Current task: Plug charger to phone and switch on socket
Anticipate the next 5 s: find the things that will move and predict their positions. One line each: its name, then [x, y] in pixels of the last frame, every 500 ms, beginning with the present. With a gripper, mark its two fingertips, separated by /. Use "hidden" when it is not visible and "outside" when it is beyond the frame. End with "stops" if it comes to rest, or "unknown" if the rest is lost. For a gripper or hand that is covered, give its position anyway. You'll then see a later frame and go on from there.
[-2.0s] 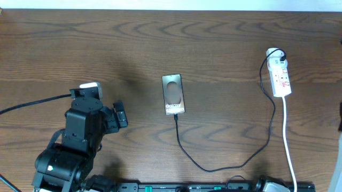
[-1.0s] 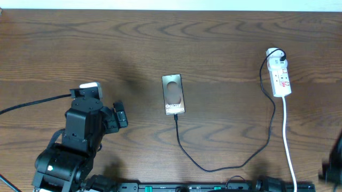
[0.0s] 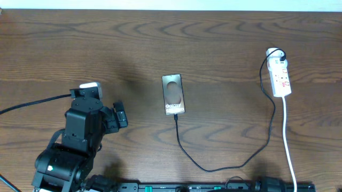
robot's right gripper: outside [311, 121]/outside [289, 82]/[324, 87] [269, 92]/[301, 92] [259, 100]/[292, 98] [254, 104]/[287, 101] [250, 105]/[284, 101] [247, 109]/[279, 103] [245, 112]/[275, 105] stops

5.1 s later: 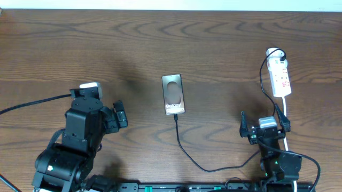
robot's left gripper: [89, 107]/[121, 103] [89, 107]/[121, 103] [89, 107]/[121, 103] [89, 107]/[121, 103] [78, 117]/[110, 111] [77, 115]/[105, 109] [87, 108]/[114, 105] [90, 110]/[117, 108] stops

